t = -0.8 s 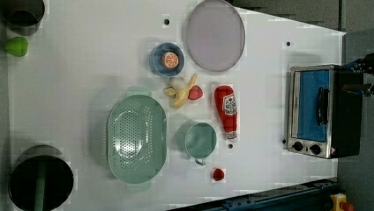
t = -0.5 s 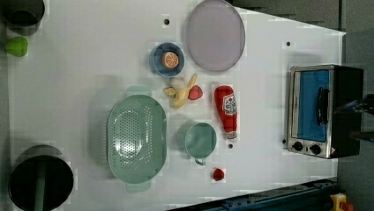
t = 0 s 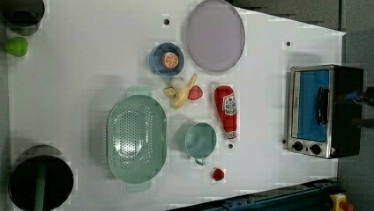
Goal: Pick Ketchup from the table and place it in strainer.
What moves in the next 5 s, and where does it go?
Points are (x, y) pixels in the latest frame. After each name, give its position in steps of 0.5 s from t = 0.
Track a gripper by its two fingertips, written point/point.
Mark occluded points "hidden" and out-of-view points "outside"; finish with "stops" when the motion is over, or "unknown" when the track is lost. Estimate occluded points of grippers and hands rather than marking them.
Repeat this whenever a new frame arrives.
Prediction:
red plush ketchup bottle: (227, 110) (227, 110) (227, 110) (227, 110) (226, 109) (229, 107) (262, 100) (276, 92) (237, 102) (190, 116) (143, 130)
black two-finger gripper: (338, 100)/(352, 122) (269, 101)/(282, 102) (250, 101)/(262, 102) (231, 104)/(243, 105) (220, 110)/(233, 110) (219, 110)/(232, 109) (249, 103)/(263, 104) (260, 96)/(276, 100) (225, 103)/(241, 106) (184, 112)/(199, 114) (143, 121)/(156, 122)

